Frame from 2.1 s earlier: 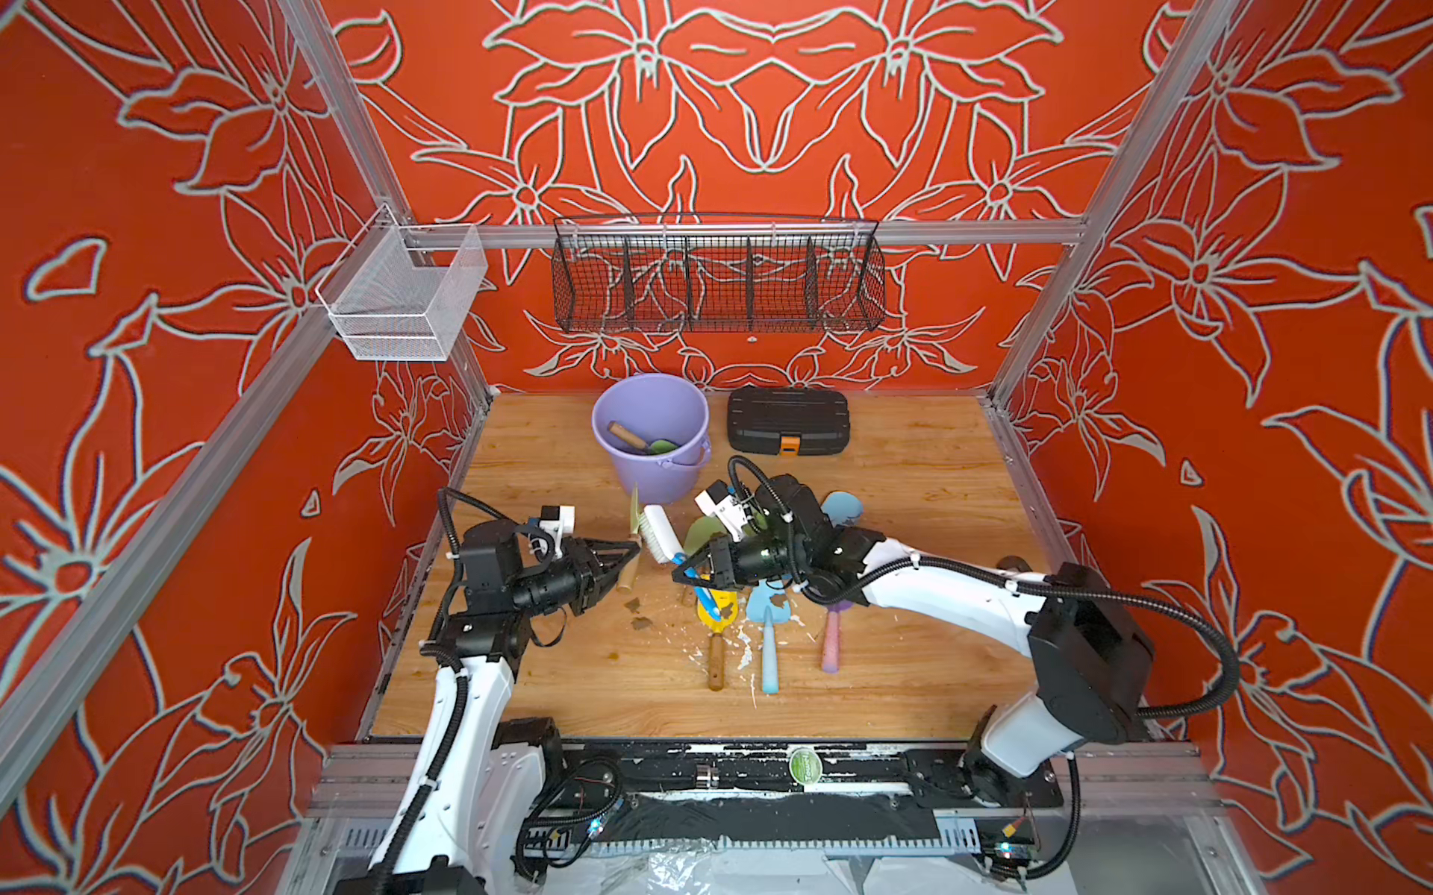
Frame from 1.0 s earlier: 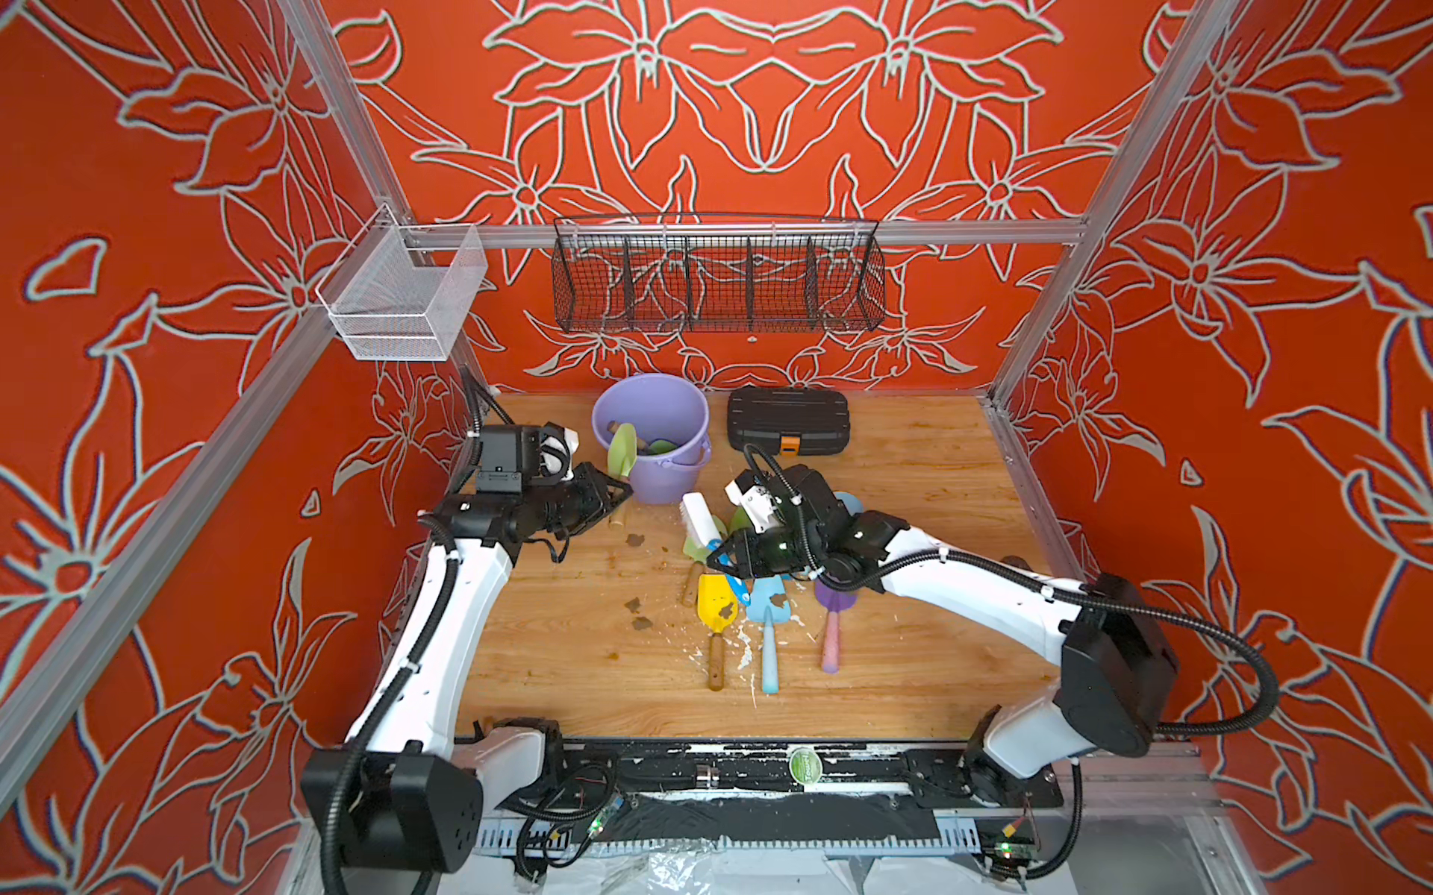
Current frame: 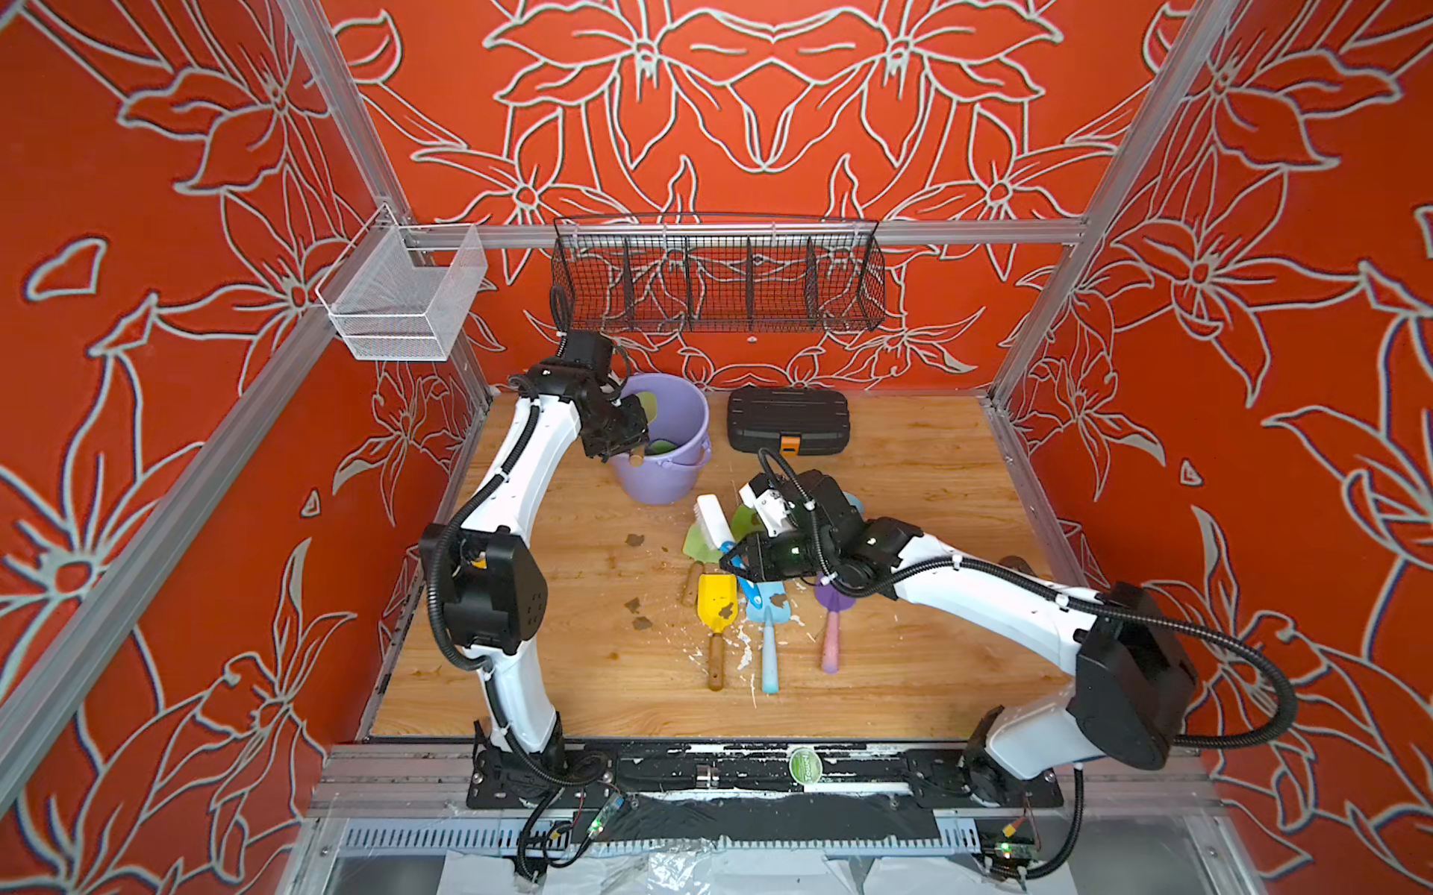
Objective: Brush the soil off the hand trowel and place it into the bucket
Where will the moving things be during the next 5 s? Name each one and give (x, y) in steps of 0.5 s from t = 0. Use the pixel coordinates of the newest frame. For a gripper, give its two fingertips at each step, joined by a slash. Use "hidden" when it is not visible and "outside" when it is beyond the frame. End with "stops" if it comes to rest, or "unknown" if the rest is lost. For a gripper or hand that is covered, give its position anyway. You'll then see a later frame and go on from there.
blue-handled white brush: (728, 548) (733, 547) (739, 548) (757, 559) (775, 569) (786, 575) (784, 575) (782, 573) (770, 560) (755, 544) (711, 560)
yellow trowel with wooden handle: (716, 624) (716, 624) (716, 624) (716, 624) (716, 624) (716, 624) (715, 626) (714, 626) (692, 616) (665, 602) (649, 595)
robot's left gripper: (636, 444)/(646, 439) (635, 428)/(651, 422) (636, 441)/(656, 434) (662, 597)/(688, 595) (695, 645)/(723, 647) (704, 659)/(731, 663) (699, 658)/(720, 661) (707, 653)/(719, 654) (689, 655)/(701, 657) (659, 617)/(673, 620) (637, 621)/(651, 622)
robot's right gripper: (722, 564)/(730, 563) (725, 563)/(732, 563) (734, 562)/(743, 561) (752, 573)/(761, 573) (772, 588)/(780, 588) (777, 587)/(786, 588) (777, 588)/(786, 588) (776, 586)/(785, 587) (773, 589)/(782, 590) (749, 561)/(757, 560) (701, 579)/(709, 575)

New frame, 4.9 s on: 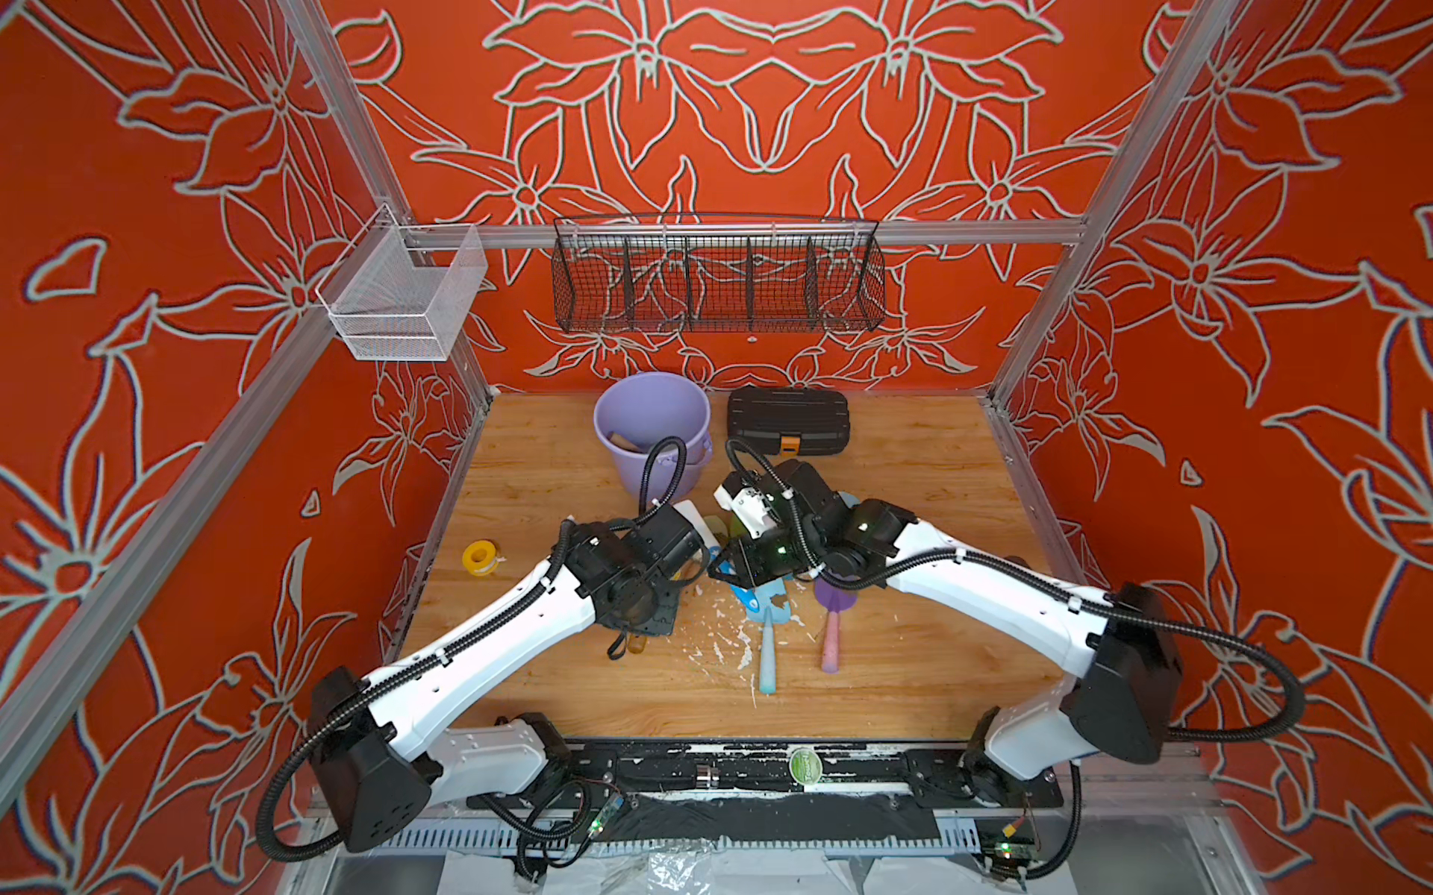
blue-handled white brush: (714, 555) (701, 573) (689, 590) (687, 580) (683, 564) (685, 551) (681, 554) (683, 580) (672, 544) (684, 533) (708, 542)
robot's right gripper: (710, 572)/(718, 569) (679, 593)/(688, 589) (669, 608)/(677, 604) (678, 589)/(686, 585) (669, 582)/(677, 578) (676, 587)/(685, 583) (665, 567)/(674, 563) (669, 597)/(677, 593) (667, 542)/(676, 539) (688, 554)/(696, 551) (712, 566)/(719, 566)

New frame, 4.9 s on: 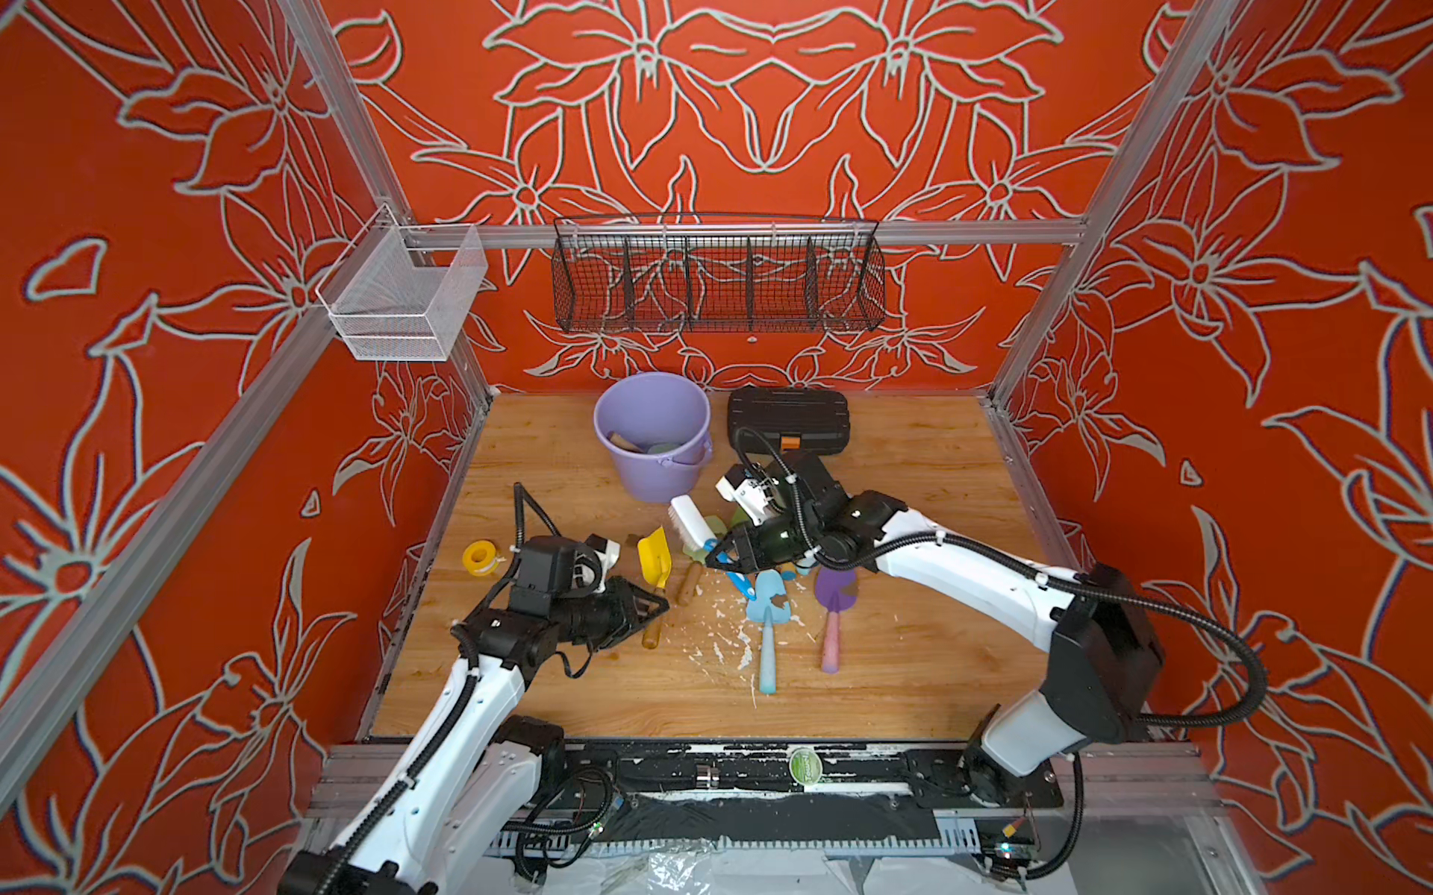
blue-handled white brush: (710, 544) (702, 538) (695, 541) (694, 563) (707, 555) (709, 555) (704, 569) (694, 575) (693, 572) (716, 544) (720, 533)
robot's left gripper: (660, 613)/(667, 607) (664, 607)/(665, 600) (665, 594)/(666, 587) (665, 588)/(665, 581) (662, 589)/(663, 583) (661, 590)/(662, 583) (661, 591)/(661, 584) (660, 590)/(661, 584) (659, 592)/(660, 585) (642, 572)/(646, 565) (638, 594)/(649, 590)
robot's right gripper: (708, 562)/(715, 560) (709, 565)/(714, 567) (691, 550)/(692, 555) (681, 580)/(683, 585) (708, 571)/(711, 576) (687, 573)/(691, 576) (702, 576)/(706, 579) (674, 569)/(677, 572) (686, 586)/(690, 590) (703, 582)/(710, 584) (720, 553)/(727, 551)

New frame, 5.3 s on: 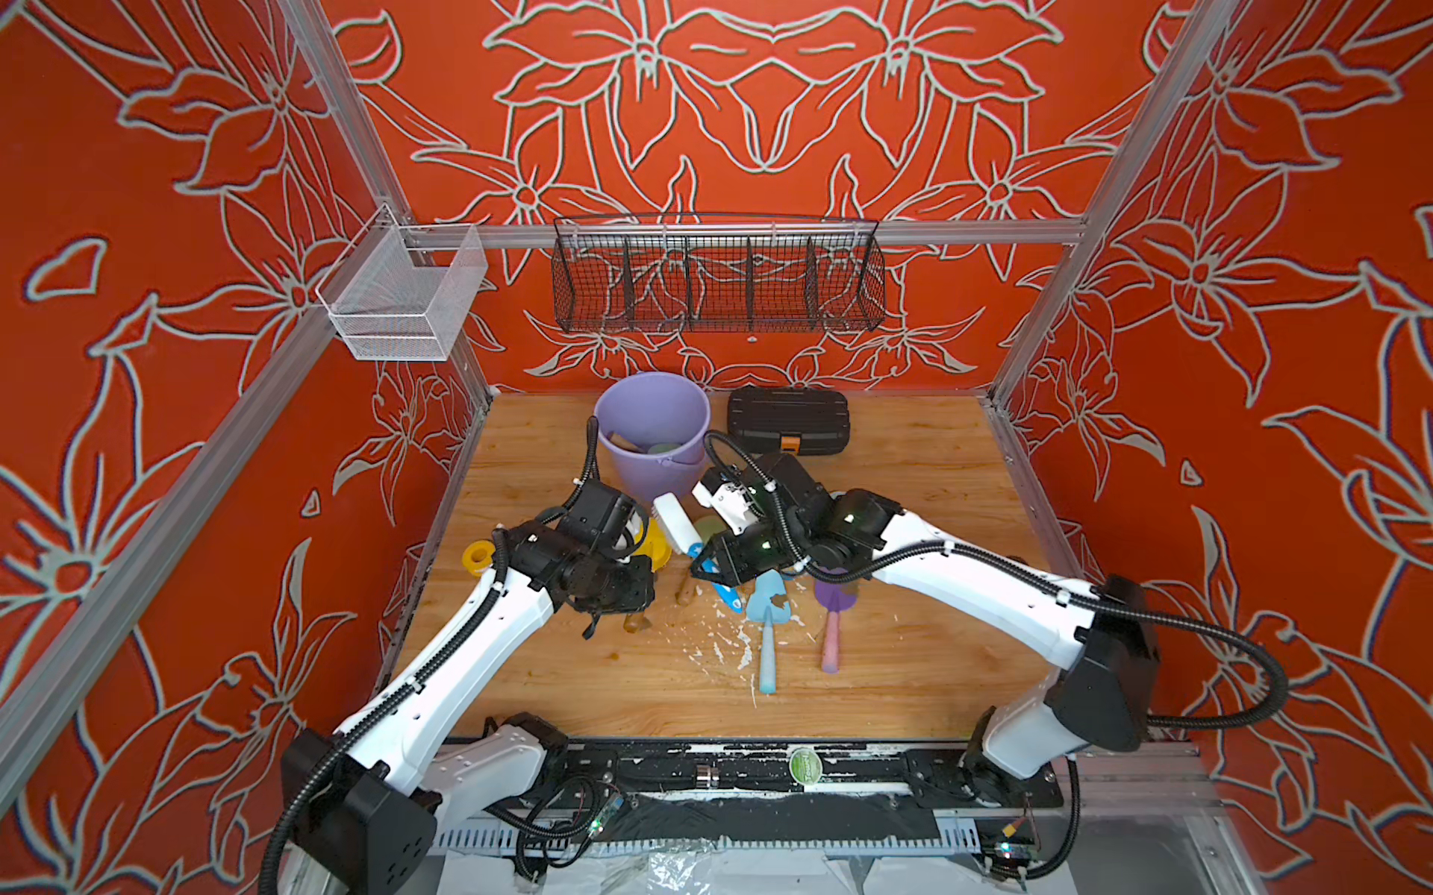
blue-handled white brush: (696, 548) (678, 571) (676, 528) (715, 534) (755, 539) (753, 537) (752, 535) (741, 546) (730, 571) (724, 584) (717, 583)
yellow trowel with wooden handle: (645, 566) (654, 566) (649, 568) (658, 494) (667, 421) (659, 423) (652, 425) stops
robot's left gripper: (640, 597)/(652, 596) (642, 599)/(654, 599) (638, 601)/(650, 602) (641, 559)/(654, 560) (659, 451)/(671, 450) (664, 436)/(675, 434) (665, 422)/(680, 419) (664, 479)/(688, 472) (676, 557)/(706, 543) (696, 552)/(716, 541) (702, 547)/(706, 544)
robot's right gripper: (692, 572)/(700, 568) (664, 580)/(673, 576) (674, 546)/(683, 543) (721, 538)/(730, 537) (747, 555)/(757, 554) (750, 552)/(759, 551) (746, 552)/(755, 550) (735, 558)/(743, 556) (722, 591)/(730, 589) (713, 591)/(721, 589) (707, 587)/(715, 584)

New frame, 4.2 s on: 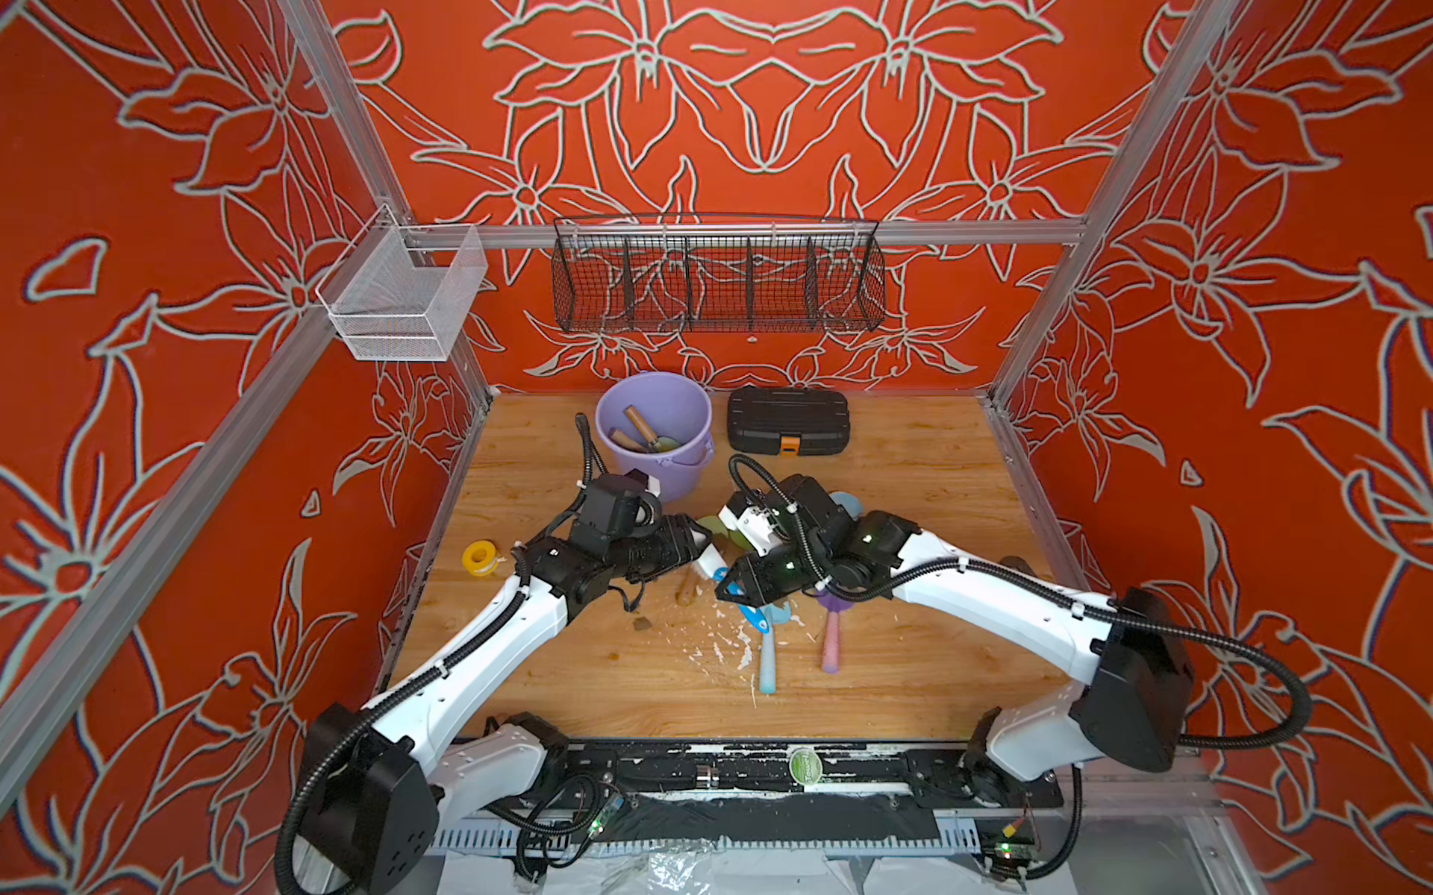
blue-handled white brush: (728, 584) (721, 583) (715, 582) (710, 582) (708, 580) (705, 578) (723, 575) (758, 569) stops
robot's left gripper: (683, 552)/(712, 538) (709, 546)/(712, 544) (697, 550)/(702, 546) (694, 553)/(698, 549) (692, 555)/(697, 551) (686, 560)/(697, 549) (636, 558)/(682, 531) (649, 585)/(691, 579) (672, 589)/(700, 588) (687, 583)/(702, 583) (683, 583)/(695, 584)
robot's right gripper: (718, 594)/(725, 591) (709, 591)/(717, 588) (706, 586)/(716, 583) (709, 587)/(720, 582) (707, 588)/(718, 583) (706, 588)/(714, 584) (726, 593)/(735, 590) (766, 579)/(775, 578) stops

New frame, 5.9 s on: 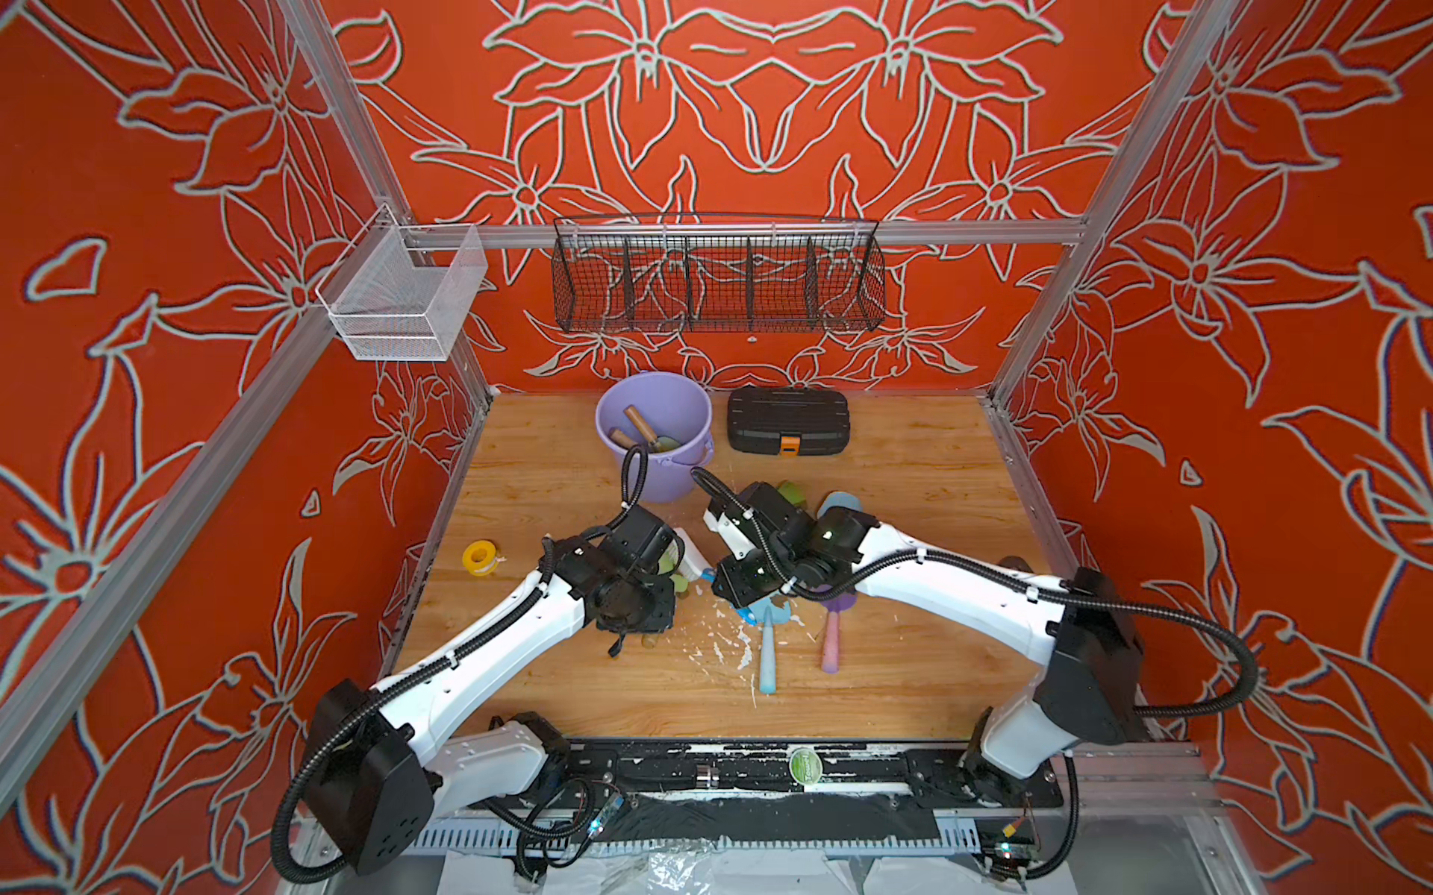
blue-handled white brush: (716, 580) (709, 569) (702, 559) (695, 558) (695, 581) (701, 552) (686, 578) (692, 555) (687, 559) (688, 567) (696, 548)
robot's right gripper: (715, 589)/(724, 585) (698, 598)/(706, 593) (702, 565)/(711, 560) (694, 579)/(703, 573) (695, 591)/(704, 586) (710, 563)/(719, 558) (679, 594)/(687, 588) (710, 563)/(719, 557) (683, 583)/(691, 577) (693, 572)/(702, 567) (705, 560)/(714, 555)

